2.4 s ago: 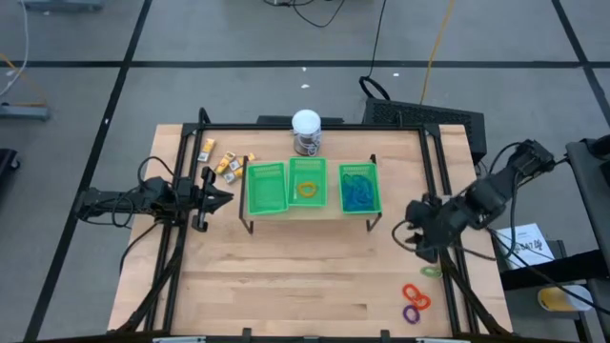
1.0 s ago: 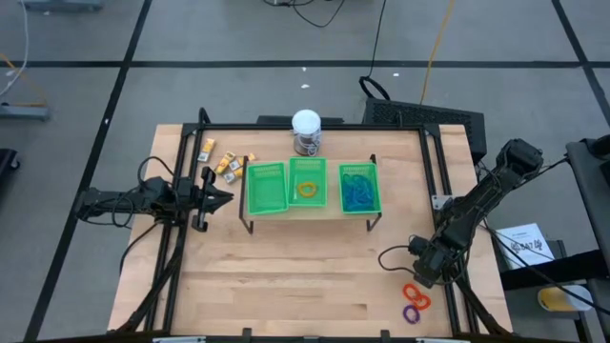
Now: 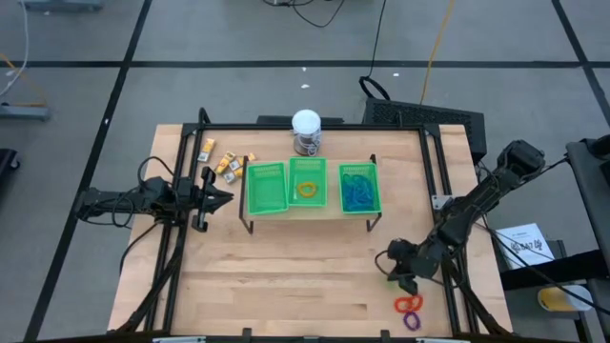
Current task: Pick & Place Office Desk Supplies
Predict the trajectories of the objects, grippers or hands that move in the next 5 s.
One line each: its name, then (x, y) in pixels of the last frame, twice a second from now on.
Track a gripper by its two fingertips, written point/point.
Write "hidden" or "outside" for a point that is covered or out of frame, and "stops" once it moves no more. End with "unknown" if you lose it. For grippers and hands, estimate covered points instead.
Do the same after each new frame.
green coil hair tie: (391, 283) (367, 266) (343, 250) (321, 209) (307, 187) (302, 191) (302, 196) stops
robot's right gripper: (390, 280)/(390, 280) (363, 270)/(363, 270) (351, 243)/(351, 243) (333, 201)/(333, 200) (310, 177)/(310, 177) (313, 190)/(313, 181) (319, 193)/(319, 181) (323, 194)/(323, 181) (342, 208)/(341, 195) (395, 288)/(388, 275) (407, 297)/(406, 288)

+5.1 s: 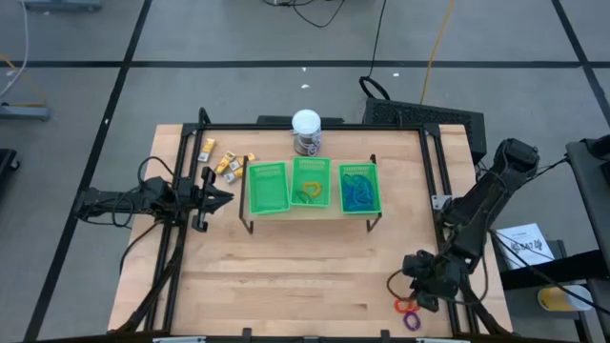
red coil hair tie: (416, 302) (416, 302) (416, 302) (416, 303) (414, 303) (397, 293) (376, 279) (353, 256) (327, 212) (312, 187) (313, 192)
robot's right gripper: (410, 298)/(410, 289) (419, 301)/(418, 294) (418, 301)/(417, 294) (416, 302)/(416, 298) (415, 300)/(415, 299) (399, 290)/(399, 290) (378, 275)/(378, 274) (362, 252)/(362, 252) (335, 208)/(335, 208) (316, 178)/(317, 178) (318, 182)/(320, 172)

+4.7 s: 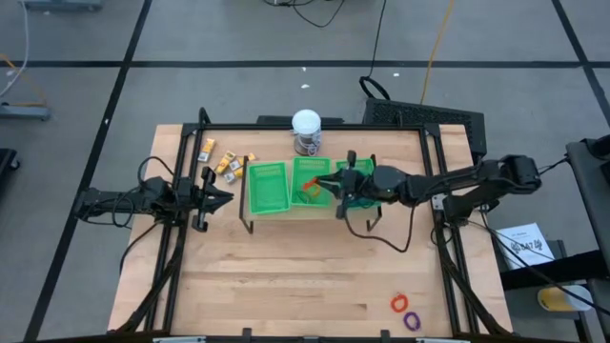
red coil hair tie: (310, 183) (315, 197) stops
red coil hair tie: (399, 303) (399, 303) (399, 303) (399, 303) (399, 303) (399, 300) (399, 297) (398, 297) (371, 293) (348, 255) (326, 210)
robot's right gripper: (317, 178)/(317, 176) (320, 188)/(323, 174) (364, 254)/(360, 236) (386, 301)/(382, 284) (398, 298)/(396, 284) (400, 299)/(397, 287) (402, 295)/(401, 288) (398, 291)/(397, 290) (376, 291)/(376, 291) (341, 254)/(341, 253) (326, 195)/(326, 194)

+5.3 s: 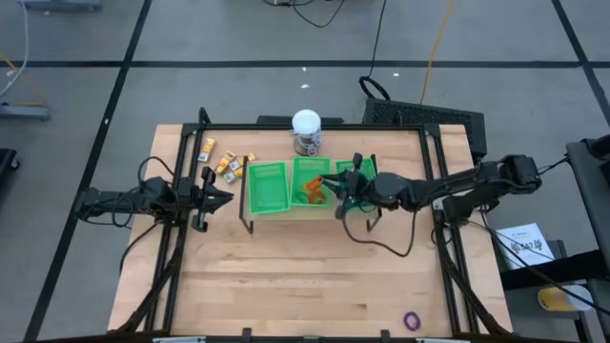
red coil hair tie: (314, 183) (317, 182) (319, 183) (317, 193) stops
robot's right gripper: (322, 177)/(322, 175) (321, 177)/(324, 170) (321, 177)/(324, 169) (320, 182)/(325, 169) (321, 191)/(326, 174) (375, 288)/(364, 267) (410, 333)/(400, 316) (413, 327)/(410, 314) (415, 318)/(414, 306) (408, 301)/(408, 298) (379, 277)/(379, 276)

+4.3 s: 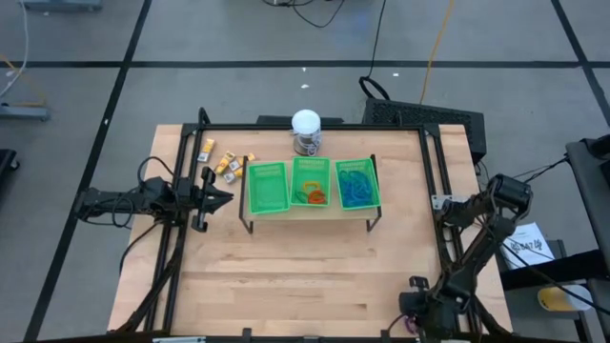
purple coil hair tie: (413, 324) hidden (355, 266) (319, 249) (304, 205) (304, 195) (304, 186) stops
robot's right gripper: (413, 307)/(412, 300) (394, 291)/(394, 291) (355, 263)/(355, 263) (322, 247)/(322, 247) (311, 193)/(311, 193) (310, 181)/(310, 181) (311, 180)/(314, 171) (354, 173)/(358, 158) (397, 177)/(400, 162) (388, 190)/(391, 179) (386, 212)/(383, 198)

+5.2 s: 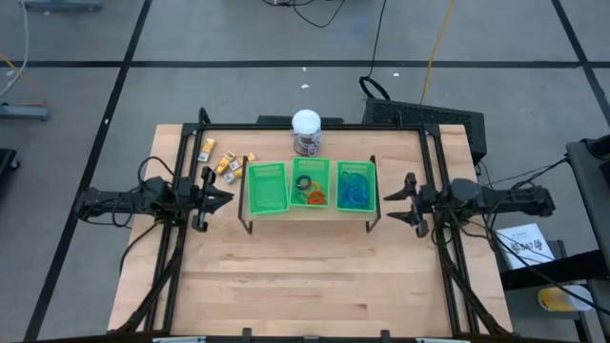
robot's left gripper: (233, 196)/(232, 199) (233, 196)/(232, 199) (233, 196)/(232, 199) (233, 196)/(232, 199) (230, 192)/(229, 194) (225, 167)/(225, 169) (195, 129)/(205, 131) (200, 122)/(215, 123) (206, 129)/(219, 129) (203, 141)/(217, 142) (200, 147)/(213, 149)

